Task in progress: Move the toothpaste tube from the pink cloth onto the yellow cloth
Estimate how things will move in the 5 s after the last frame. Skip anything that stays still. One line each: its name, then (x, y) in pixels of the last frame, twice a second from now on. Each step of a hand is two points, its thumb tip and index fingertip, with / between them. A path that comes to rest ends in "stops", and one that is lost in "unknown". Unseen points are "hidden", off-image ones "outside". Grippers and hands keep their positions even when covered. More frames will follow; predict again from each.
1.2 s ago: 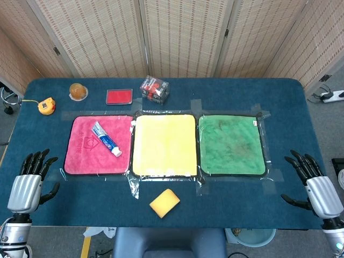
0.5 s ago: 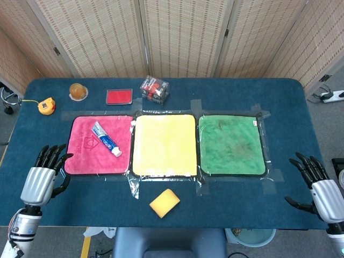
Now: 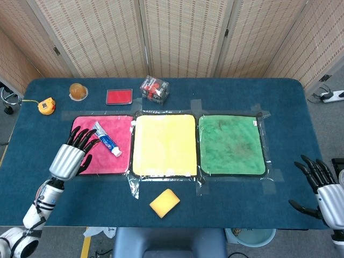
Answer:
blue and white toothpaste tube: (106, 139) (106, 139) (106, 139) (106, 139) (109, 139) (116, 141) (118, 141) (118, 141) (119, 140) (126, 140) (137, 142)
left robot hand: (91, 155)/(99, 140) (98, 144)/(107, 128) (100, 137)/(109, 120) (99, 137)/(105, 119) (107, 137)/(114, 120) (123, 137)/(132, 120) (130, 136)/(140, 117) (116, 133)/(124, 115) (110, 135)/(116, 117) (123, 134)/(129, 116) (141, 137)/(151, 120)
right robot hand: (289, 201)/(294, 162) (292, 203)/(298, 164) (295, 204)/(301, 165) (296, 204)/(302, 165) (296, 204)/(303, 165) (298, 205)/(306, 166) (300, 205)/(309, 167) (299, 205)/(307, 166) (299, 206)/(308, 167) (303, 207)/(313, 169) (307, 209)/(319, 170)

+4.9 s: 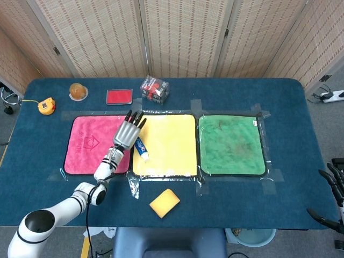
blue and white toothpaste tube: (137, 142) (135, 142) (135, 144) (135, 144) (138, 145) (147, 145) (153, 144) (153, 144) (149, 146) stops
left robot hand: (137, 136)/(146, 119) (156, 141)/(169, 124) (145, 136)/(155, 118) (129, 136)/(135, 119) (137, 139)/(145, 123) (149, 142)/(159, 126) (160, 144)/(172, 127) (170, 145)/(183, 129) (159, 136)/(171, 115) (119, 133)/(126, 105) (72, 144)/(69, 114)
right robot hand: (307, 209)/(319, 170) (307, 209)/(319, 169) (306, 207)/(317, 169) (305, 208)/(316, 169) (307, 209)/(319, 171) (309, 209)/(323, 171) (312, 210)/(326, 172) (314, 210)/(329, 173) (311, 210)/(324, 171) (304, 207)/(313, 168) (298, 203)/(304, 164)

